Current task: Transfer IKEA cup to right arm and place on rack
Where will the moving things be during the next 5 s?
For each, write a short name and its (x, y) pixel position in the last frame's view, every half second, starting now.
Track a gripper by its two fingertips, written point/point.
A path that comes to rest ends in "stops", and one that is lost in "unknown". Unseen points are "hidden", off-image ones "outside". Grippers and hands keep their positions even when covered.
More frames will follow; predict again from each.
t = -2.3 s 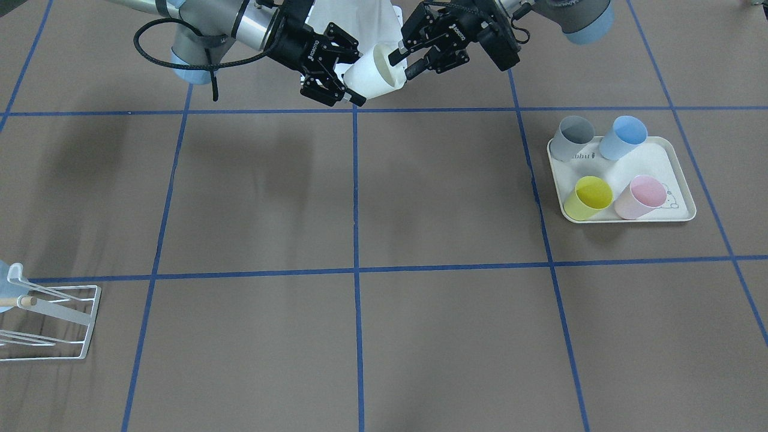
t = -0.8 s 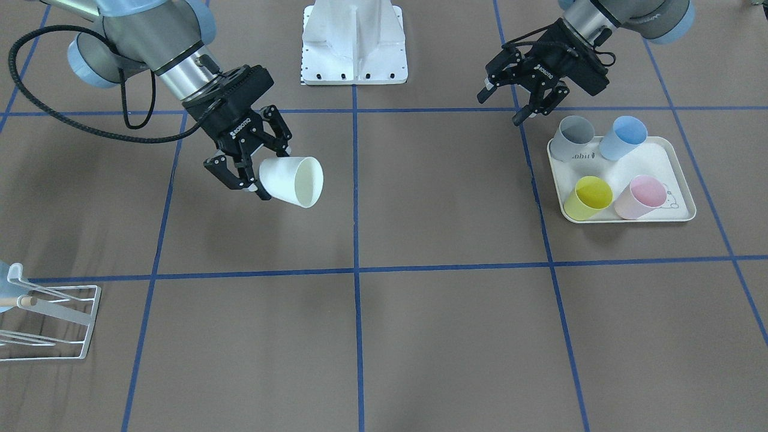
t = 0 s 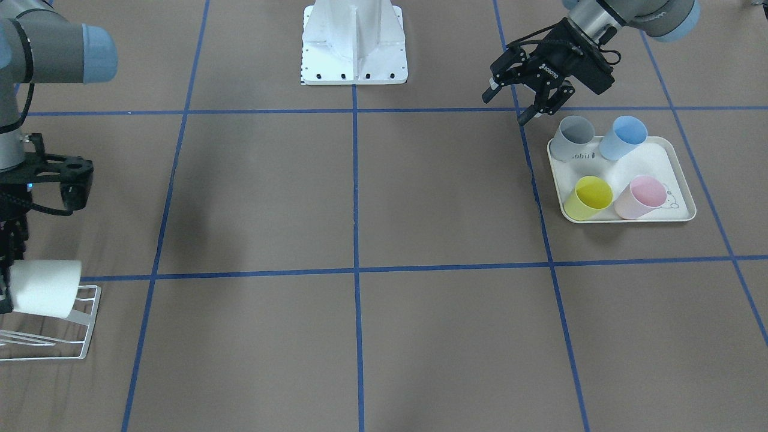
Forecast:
white cup: (44, 288) hidden hidden hidden hidden hidden hidden hidden (1, 343) stops
robot's left gripper: (518, 123)/(485, 101) (517, 121)/(485, 99) (517, 121)/(485, 99) (516, 122)/(483, 100) (515, 122)/(482, 100) (515, 122)/(482, 100) (514, 121)/(482, 99) (514, 121)/(481, 99) (514, 121)/(481, 98) (520, 121)/(487, 99) (611, 127)/(573, 107)
robot's right gripper: (26, 277)/(13, 307) outside outside outside outside outside outside outside outside outside outside

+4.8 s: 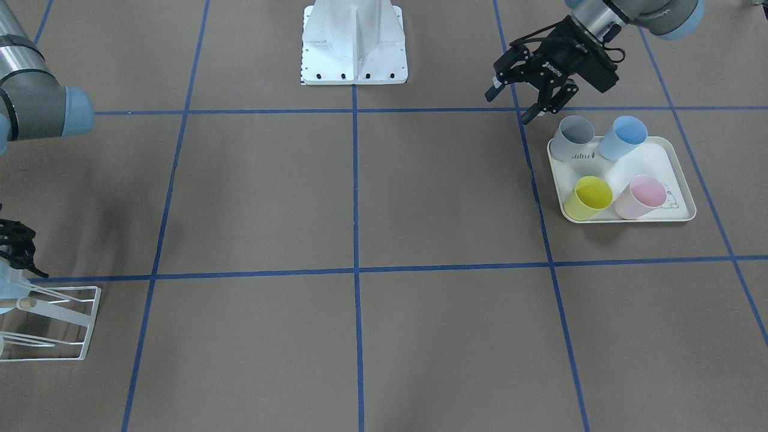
pink cup: (640, 197) (640, 197) (640, 197) (640, 197) (640, 197) (640, 197) (640, 197) (639, 197) (637, 195) (635, 179) (634, 149)
robot's left gripper: (567, 125)/(532, 104) (677, 135)/(633, 118) (701, 157)/(657, 142) (693, 188)/(651, 175) (692, 202)/(654, 191) (688, 206)/(660, 198) (681, 205)/(661, 200) (670, 204)/(654, 199) (661, 201)/(656, 199) (664, 197)/(664, 197) (688, 173)/(687, 172)
robot's right gripper: outside (45, 242)/(7, 274) (162, 187)/(122, 214) (227, 159)/(188, 186) (239, 153)/(202, 181) (239, 153)/(202, 181) (238, 154)/(201, 182) (238, 155)/(200, 182) (238, 155)/(200, 182) (241, 154)/(204, 181) (279, 138)/(248, 167)

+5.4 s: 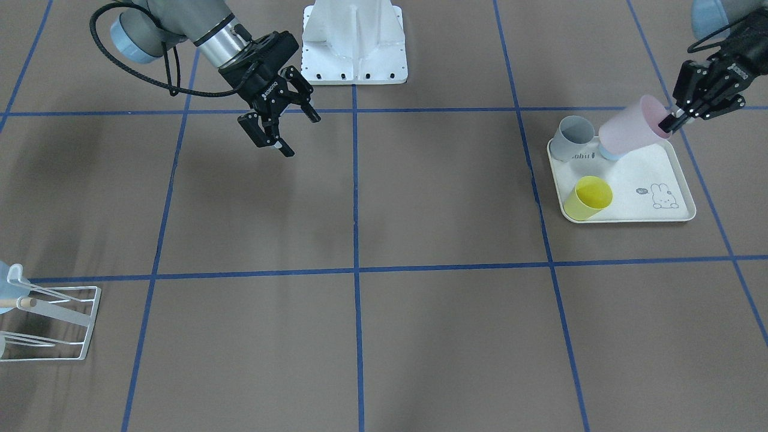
pink cup: (634, 126) (540, 76) (474, 70) (420, 71) (404, 71) (399, 69) stops
robot's left gripper: (665, 132)/(664, 132) (571, 85)/(570, 84) (482, 81)/(481, 80) (443, 84)/(442, 83) (429, 83)/(428, 82) (419, 78)/(419, 77) stops
robot's right gripper: (315, 123)/(291, 154) (352, 101)/(333, 133) (378, 85)/(361, 116) (387, 71)/(370, 104) (388, 68)/(372, 101) (388, 68)/(372, 100) (389, 66)/(372, 99) (390, 65)/(373, 98) (392, 64)/(376, 95) (396, 61)/(380, 92) (396, 64)/(384, 89)

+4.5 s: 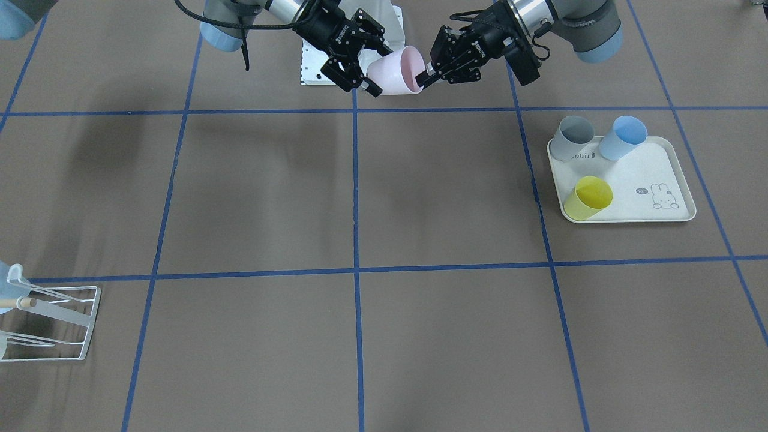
pink cup: (395, 72) (394, 71) (394, 70) (379, 91) (346, 137) (297, 182) (176, 218) (56, 255) hidden hidden hidden
robot's left gripper: (419, 84)/(418, 83) (418, 83)/(418, 83) (423, 84)/(415, 75) (463, 100)/(439, 73) (509, 118)/(482, 92) stops
robot's right gripper: (396, 61)/(381, 92) (396, 63)/(384, 88) (395, 64)/(382, 88) (390, 70)/(377, 95) (354, 127)/(335, 149) (291, 184)/(273, 203) (175, 227)/(158, 244) (39, 248)/(34, 263) outside outside outside

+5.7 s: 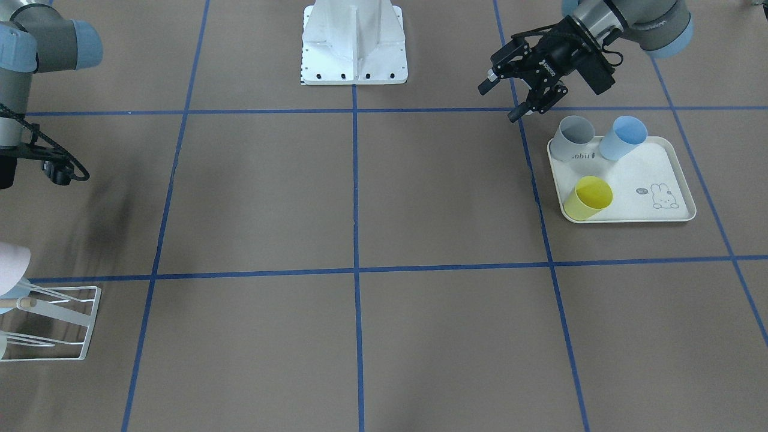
pink cup: (6, 266) (9, 267) (12, 268) (17, 270) (29, 275) (36, 277) stops
robot's left gripper: (508, 119)/(481, 92) (508, 118)/(481, 92) (508, 118)/(480, 92) (507, 118)/(480, 92) (507, 118)/(480, 92) (508, 118)/(481, 92) (546, 121)/(517, 97) (622, 131)/(586, 113) (674, 137)/(633, 126) (687, 138)/(645, 130) (679, 141)/(639, 134)
robot's right gripper: outside outside outside outside outside outside (16, 238)/(9, 260) (109, 216)/(78, 237) (206, 179)/(170, 200) (247, 140)/(214, 164) (262, 113)/(231, 141)

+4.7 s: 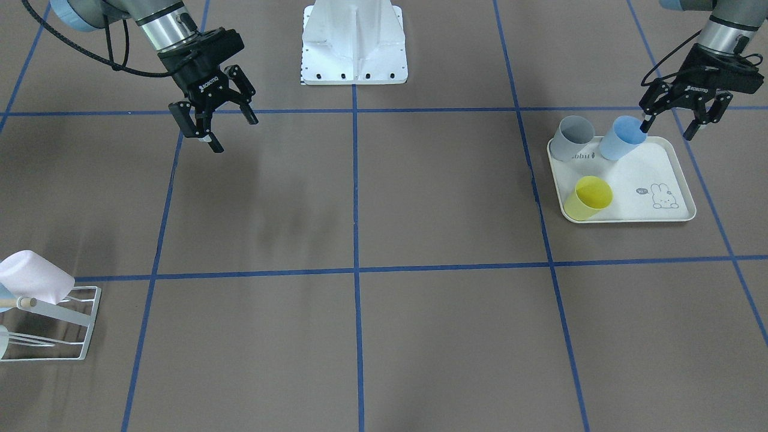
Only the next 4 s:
blue cup: (623, 137) (622, 137) (622, 138) (625, 131) (629, 123) (619, 113) (549, 86) (478, 59) (432, 42)
robot's left gripper: (685, 139)/(644, 132) (673, 141)/(634, 134) (652, 143)/(636, 140) (642, 140)/(642, 140) (666, 135)/(665, 135) (651, 113)/(651, 113) (583, 86)/(582, 86) (493, 62)/(493, 61) (449, 59)/(449, 58)
robot's right gripper: (253, 127)/(221, 153) (265, 110)/(234, 139) (266, 111)/(235, 139) (266, 111)/(235, 139) (273, 109)/(242, 138) (315, 100)/(289, 130) (359, 73)/(339, 105) (385, 61)/(367, 93) (387, 60)/(370, 93)

